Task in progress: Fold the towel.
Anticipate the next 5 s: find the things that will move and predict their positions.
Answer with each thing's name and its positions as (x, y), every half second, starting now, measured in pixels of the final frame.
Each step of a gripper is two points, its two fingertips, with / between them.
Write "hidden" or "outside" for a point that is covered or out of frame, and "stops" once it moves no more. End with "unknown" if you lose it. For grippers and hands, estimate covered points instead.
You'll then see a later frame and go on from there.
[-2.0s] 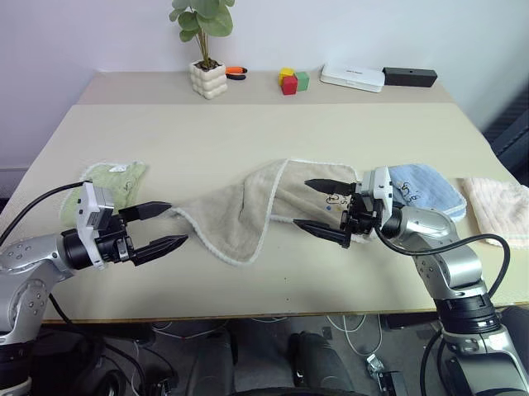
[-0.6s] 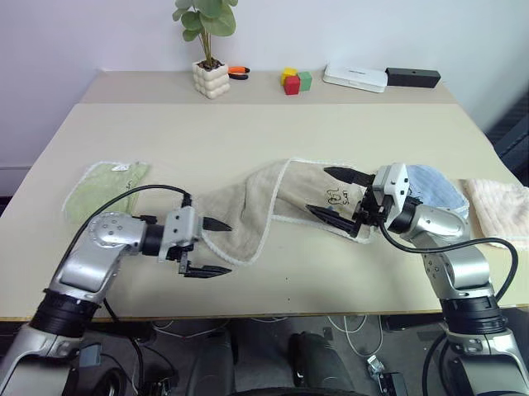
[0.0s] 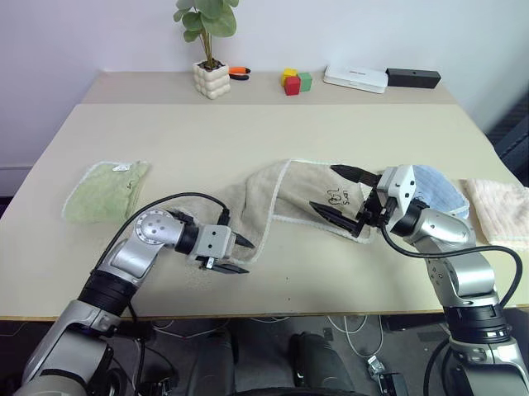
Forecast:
beige towel: (274, 205) (272, 205) (269, 205) (261, 208) (256, 211) (256, 210) (266, 195) (256, 157) (262, 113) (259, 165) (256, 216)
left gripper: (255, 247)/(250, 272) (247, 251)/(246, 255) (216, 245)/(216, 250) (199, 260)/(199, 265) (193, 269)/(193, 274) (189, 257)/(189, 261) (167, 179)/(169, 182) (139, 105)/(141, 107) (135, 65)/(138, 67) (133, 133)/(136, 136) (132, 200)/(134, 204)
right gripper: (330, 167)/(309, 202) (336, 151)/(312, 186) (360, 150)/(332, 170) (349, 160)/(324, 176) (338, 159)/(322, 170) (330, 160)/(326, 165) (352, 152)/(347, 154) (371, 119)/(367, 121) (391, 93)/(387, 95) (390, 148)/(386, 151) (388, 204)/(384, 207)

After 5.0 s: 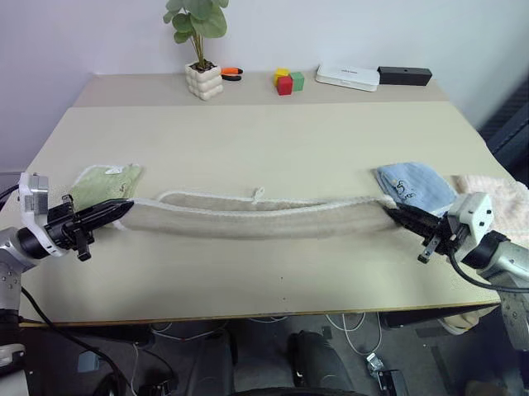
beige towel: (256, 216) (264, 214) (268, 217) (270, 219) stops
left gripper: (132, 200)/(134, 204) (146, 191)/(148, 193) (163, 187)/(165, 190) (171, 180)/(175, 184) (172, 164)/(181, 172) (188, 158)/(194, 162) (194, 176)/(197, 179) (197, 191)/(199, 192) (187, 175)/(205, 180) (199, 174)/(208, 197) (204, 179)/(209, 205)
right gripper: (388, 204)/(384, 207) (387, 194)/(383, 198) (382, 194)/(378, 197) (376, 191)/(371, 196) (372, 176)/(361, 186) (353, 171)/(346, 177) (353, 186)/(348, 190) (357, 197)/(353, 200) (358, 166)/(328, 183) (376, 222)/(357, 228) (375, 223)/(363, 229)

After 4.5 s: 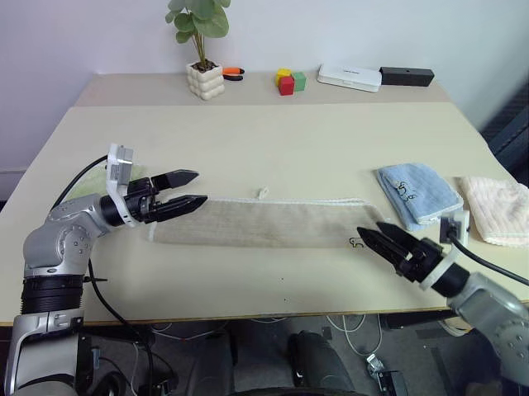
beige towel: (270, 223) (270, 223) (270, 223) (269, 222) (261, 220) (251, 218) (243, 219) (234, 220) stops
left gripper: (199, 174)/(208, 197) (204, 179)/(209, 205) (209, 184)/(209, 212) (212, 187)/(210, 217) (206, 187)/(205, 216) (198, 190)/(199, 220) (190, 198)/(191, 230) (182, 207)/(184, 240) (183, 207)/(185, 239) (187, 202)/(189, 235) (189, 204)/(192, 236)
right gripper: (376, 222)/(357, 228) (375, 223)/(363, 229) (373, 225)/(369, 231) (371, 227)/(372, 232) (337, 214)/(338, 218) (300, 210)/(301, 214) (280, 223)/(279, 227) (260, 237)/(258, 240) (257, 229)/(245, 246) (284, 163)/(267, 177) (270, 197)/(263, 202)

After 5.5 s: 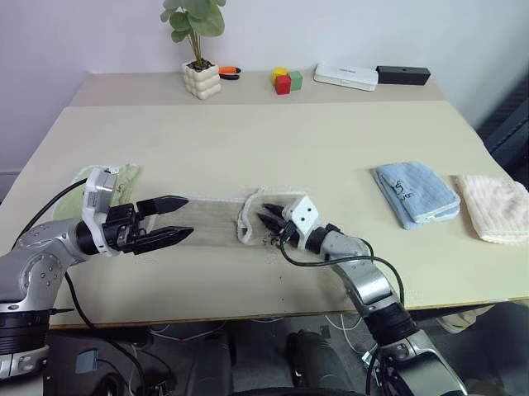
left gripper: (189, 200)/(194, 229) (173, 204)/(176, 218) (159, 224)/(157, 241) (159, 224)/(162, 249) (152, 213)/(159, 239) (158, 226)/(160, 230) (164, 228)/(165, 232) (165, 215)/(164, 236) (160, 224)/(160, 246) (164, 211)/(161, 229) (174, 218)/(174, 224)
right gripper: (262, 204)/(256, 214) (297, 165)/(278, 202) (317, 174)/(303, 214) (313, 177)/(297, 216) (311, 180)/(294, 218) (310, 177)/(292, 215) (307, 177)/(289, 215) stops

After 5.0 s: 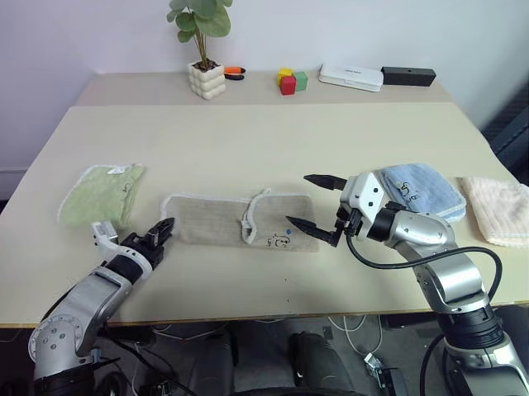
beige towel: (241, 220) (260, 214) (269, 211) (278, 216) stops
left gripper: (174, 218)/(174, 224) (226, 190)/(227, 193) (277, 201)/(277, 205) (309, 219)/(308, 221) (302, 206)/(301, 209) (262, 159)/(261, 163) (274, 170)/(276, 173) (261, 181)/(263, 185) (254, 182)/(255, 186) (223, 175)/(237, 185) (216, 196)/(215, 222)
right gripper: (303, 177)/(285, 216) (338, 192)/(323, 231) (364, 198)/(346, 237) (367, 202)/(347, 240) (356, 189)/(337, 218) (323, 162)/(312, 172) (302, 168)/(298, 170) (307, 195)/(303, 196) (328, 181)/(320, 182) (333, 205)/(318, 209) (316, 220)/(321, 227)

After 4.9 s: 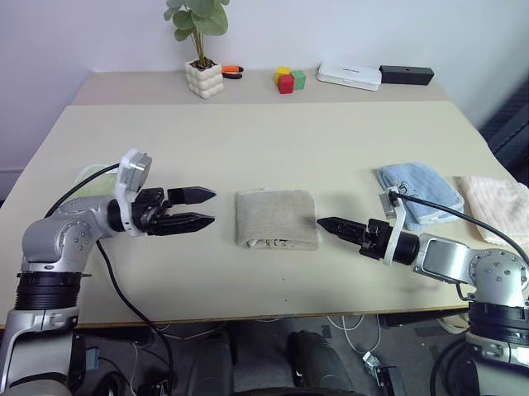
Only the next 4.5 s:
beige towel: (278, 219) (276, 219) (273, 219) (269, 218) (327, 167) (424, 132) (422, 163) (425, 178) (439, 167) (453, 156)
left gripper: (217, 194)/(215, 219) (215, 204)/(214, 234) (218, 200)/(217, 230) (219, 199)/(219, 229) (221, 193)/(222, 223) (228, 181)/(228, 210) (226, 181)/(226, 213) stops
right gripper: (317, 220)/(322, 226) (312, 220)/(321, 229) (293, 215)/(305, 227) (291, 219)/(294, 223) (342, 163)/(345, 167) (441, 125)/(441, 133) (429, 170)/(428, 177) (427, 188)/(425, 196) (444, 169)/(443, 176) (462, 149)/(460, 156)

